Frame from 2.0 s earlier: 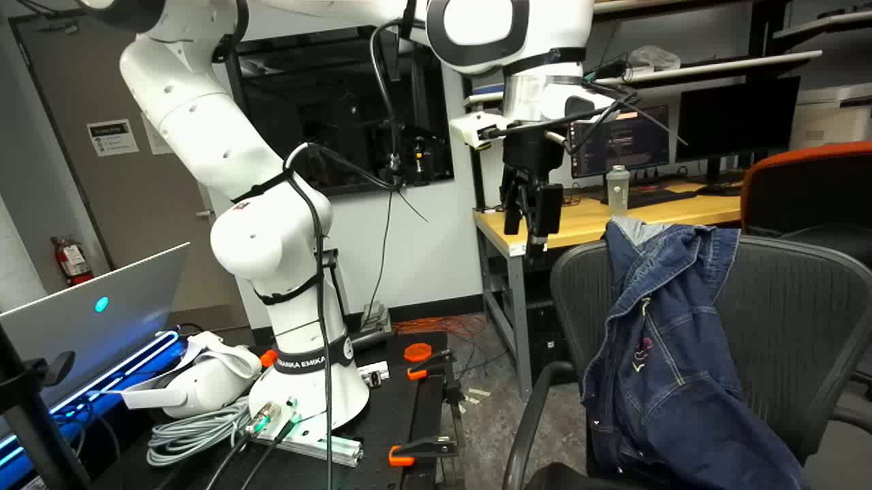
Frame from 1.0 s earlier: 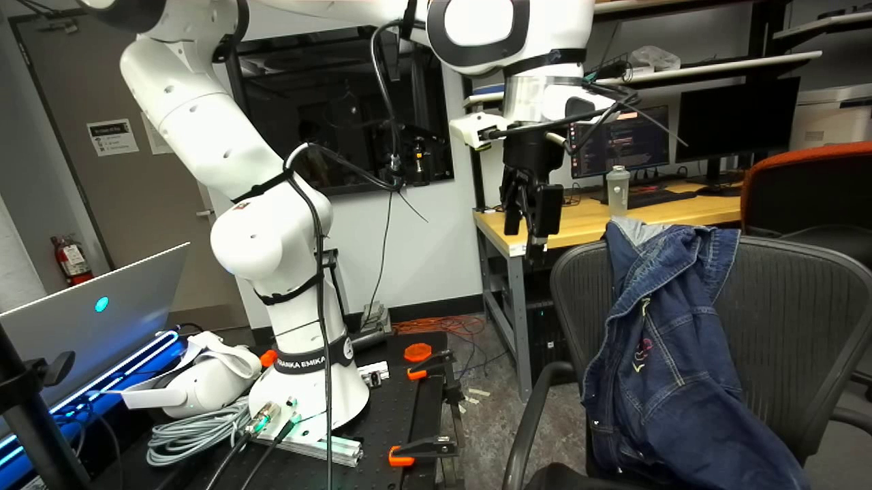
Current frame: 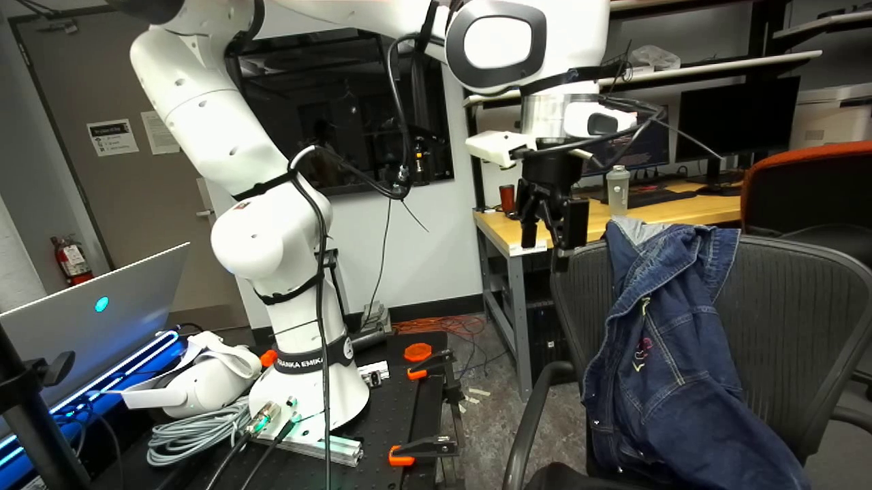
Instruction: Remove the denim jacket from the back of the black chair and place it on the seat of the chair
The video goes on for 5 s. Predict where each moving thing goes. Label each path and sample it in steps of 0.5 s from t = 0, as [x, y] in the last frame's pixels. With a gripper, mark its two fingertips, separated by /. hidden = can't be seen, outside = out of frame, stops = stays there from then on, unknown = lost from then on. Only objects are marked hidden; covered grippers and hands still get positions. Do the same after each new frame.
gripper: [560, 272]/[531, 249] [593, 281]/[551, 262] [616, 263]/[570, 250] [621, 269]/[574, 256] [638, 278]/[593, 264] [674, 269]/[627, 253] [669, 280]/[623, 263] [666, 286]/[621, 267] [661, 294]/[621, 276] [651, 293]/[635, 286] [652, 268]/[647, 266]

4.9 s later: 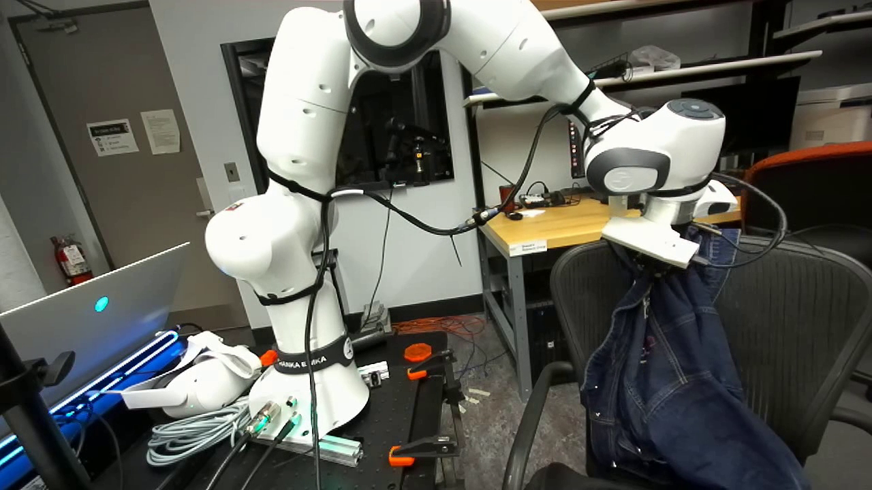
blue denim jacket: [681, 370] [677, 346] [673, 318] [696, 307] [712, 312] [727, 317] [753, 329] [760, 344] [737, 355] [689, 383] [640, 460]
gripper: [651, 281]/[646, 279] [651, 206]/[646, 205] [676, 157]/[670, 156] [719, 135]/[711, 135] [743, 125]/[734, 125] [755, 158]/[746, 157] [795, 185]/[785, 182] [802, 196]/[793, 193] [760, 216]/[751, 213] [692, 242]/[685, 239] [701, 239]/[663, 225]

